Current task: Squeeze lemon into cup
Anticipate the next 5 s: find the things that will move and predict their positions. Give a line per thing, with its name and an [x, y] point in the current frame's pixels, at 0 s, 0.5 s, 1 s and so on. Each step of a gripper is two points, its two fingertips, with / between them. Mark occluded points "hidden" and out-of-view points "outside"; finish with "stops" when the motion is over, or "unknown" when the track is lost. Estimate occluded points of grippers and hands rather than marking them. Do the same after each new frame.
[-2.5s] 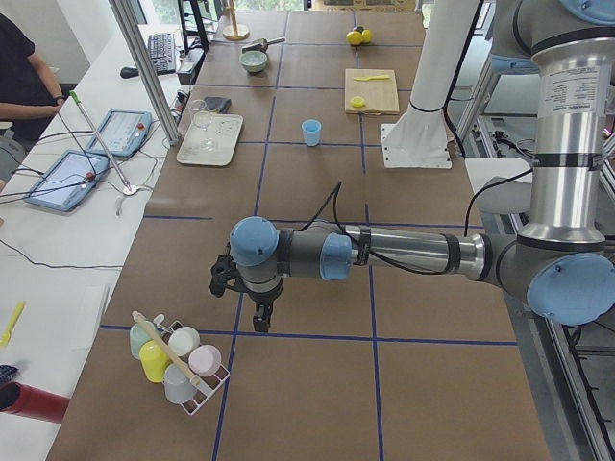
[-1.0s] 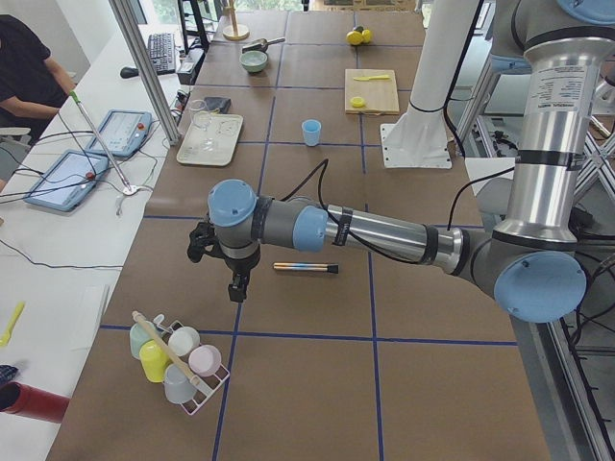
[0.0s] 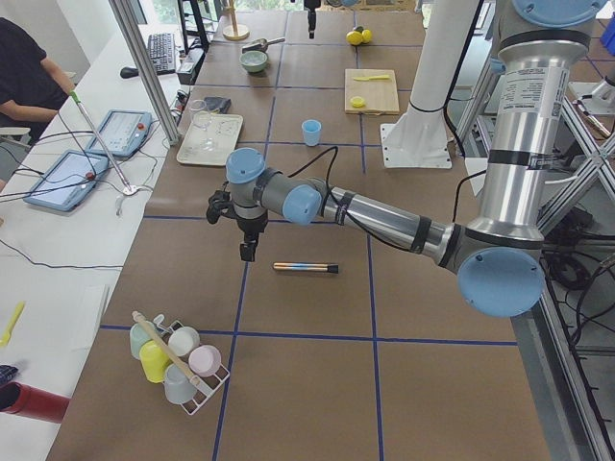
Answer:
robot's left gripper: [252, 260]/[261, 233] [249, 261]/[257, 235] [248, 257]/[257, 232] [248, 256]/[257, 231] [248, 255]/[257, 230] [248, 254]/[257, 228] [248, 253]/[257, 228] [248, 253]/[257, 227] [248, 252]/[257, 227] stops
robot's right gripper: [313, 42]/[312, 36] [333, 77]/[332, 68] [348, 96]/[347, 86] [353, 105]/[353, 94] [355, 105]/[354, 94] [355, 107]/[354, 96] [356, 107]/[355, 96] [356, 108]/[355, 98] [356, 107]/[355, 99] [357, 104]/[356, 97] [353, 100]/[353, 96]

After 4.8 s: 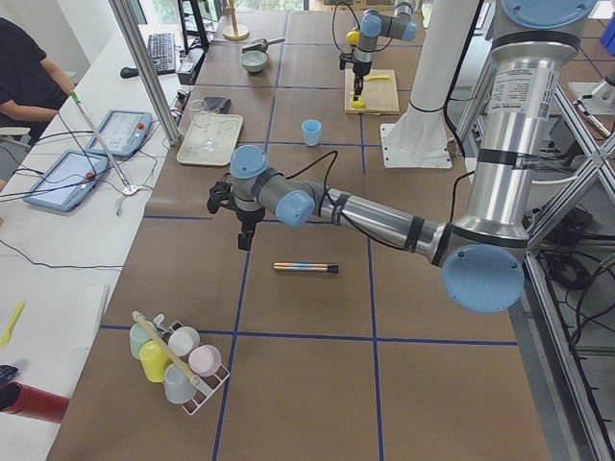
lemon slice: [357, 99] [350, 96] [342, 94] [333, 100] [324, 109] [315, 117] [313, 118] [313, 116] hidden hidden hidden
robot's left gripper: [247, 248]/[256, 223] [247, 247]/[256, 222] [246, 245]/[255, 220] [246, 246]/[255, 221] [246, 246]/[255, 221] [246, 246]/[255, 221] [246, 246]/[255, 221] [246, 246]/[255, 221] [246, 246]/[254, 221] [252, 252]/[259, 228] [269, 270]/[273, 246]
robot's right gripper: [355, 102]/[355, 98] [348, 96]/[348, 92] [341, 93]/[341, 89] [325, 100]/[326, 95] [311, 113]/[313, 109] [307, 121]/[309, 116] [307, 122]/[309, 117] [306, 123]/[309, 116] [305, 123]/[309, 112] [297, 114]/[301, 103] [288, 93]/[290, 82]

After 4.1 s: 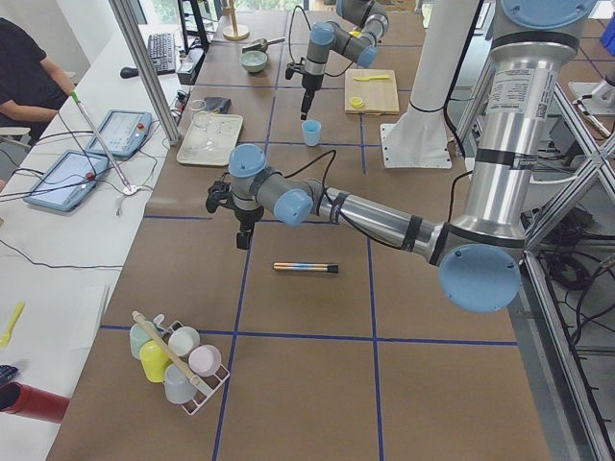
steel muddler with black tip: [307, 267] [307, 267] [307, 267] [307, 267] [307, 267] [307, 267] [307, 267] [293, 242] [280, 215] [268, 180] [269, 139]
robot's left gripper: [246, 247]/[255, 222] [257, 256]/[263, 232] [274, 272]/[278, 248] [283, 278]/[285, 254] [284, 280]/[286, 258] [284, 277]/[285, 263] [284, 271]/[284, 264] [282, 250]/[284, 243] [258, 214]/[260, 207] [245, 166]/[248, 160] [252, 130]/[255, 124]
robot's right gripper: [304, 121]/[308, 111] [294, 109]/[297, 98] [286, 88]/[288, 78] [282, 75]/[283, 64] [281, 70]/[282, 60] [280, 68]/[281, 58] [279, 66]/[281, 57] [280, 63]/[281, 54] [279, 55]/[280, 47] [282, 53]/[283, 44] [282, 51]/[284, 43]

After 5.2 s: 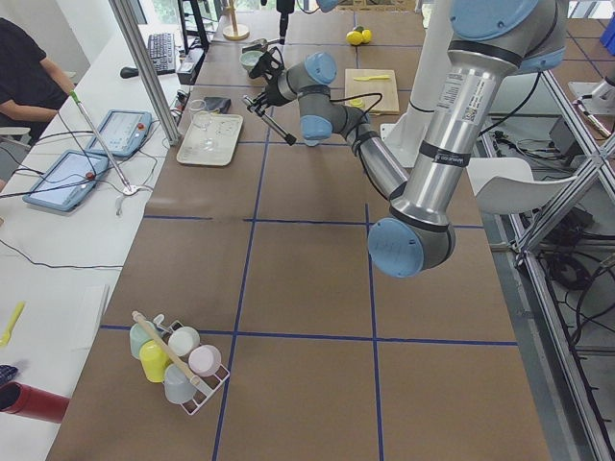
steel muddler with black tip: [270, 120] [275, 94] [281, 71] [289, 79] [297, 88] [303, 95] [305, 98] [306, 100] stops
robot's left gripper: [249, 111]/[253, 106] [252, 78]/[256, 73] [266, 59]/[269, 53] [283, 69]/[286, 62] [292, 79]/[295, 73] [291, 82]/[294, 77] [298, 88]/[300, 83] [298, 88]/[300, 83] [298, 90]/[300, 85] [297, 90]/[299, 85] [293, 91]/[295, 86]
robot's right gripper: [283, 47]/[284, 38] [288, 29]/[287, 19] [294, 15]/[290, 6] stops

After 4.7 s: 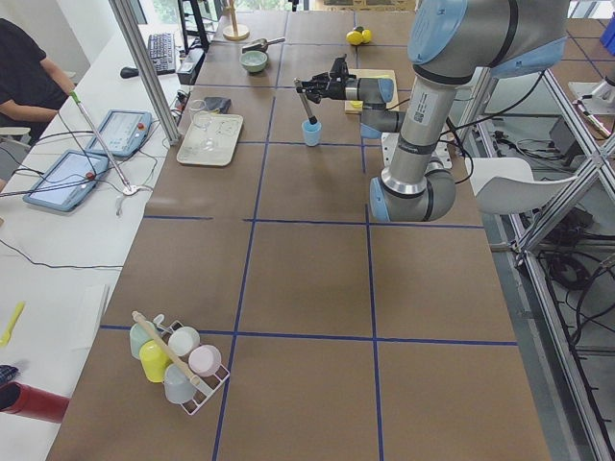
steel muddler with black tip: [306, 102] [304, 105] [303, 109] [302, 112] [301, 103] [301, 93] [297, 89] [290, 91] [288, 94] [289, 97] [292, 111]
robot's left gripper: [295, 90]/[298, 85] [293, 92]/[295, 87] [293, 97]/[295, 92] [293, 101]/[295, 96] [293, 101]/[295, 97] [292, 87]/[295, 82] [292, 65]/[295, 61] [281, 72]/[285, 68] [279, 77]/[284, 74] [279, 78]/[284, 75] [276, 95]/[281, 93]

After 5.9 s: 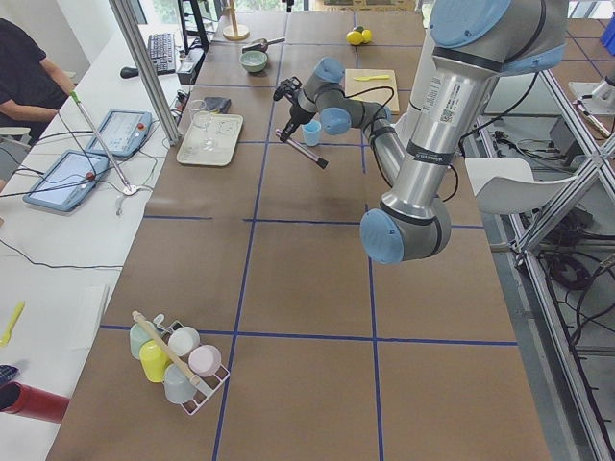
steel muddler with black tip: [302, 149] [298, 167] [297, 189] [304, 218] [304, 231] [301, 237] [298, 243] stops
robot's left gripper: [282, 140]/[285, 136] [275, 162]/[278, 158] [276, 197]/[279, 193] [283, 224]/[284, 220] [282, 239]/[283, 234] [277, 246]/[279, 241] [277, 248]/[278, 244] [272, 252]/[275, 241] [261, 248]/[265, 231] [239, 242]/[247, 221] [226, 282]/[238, 255]

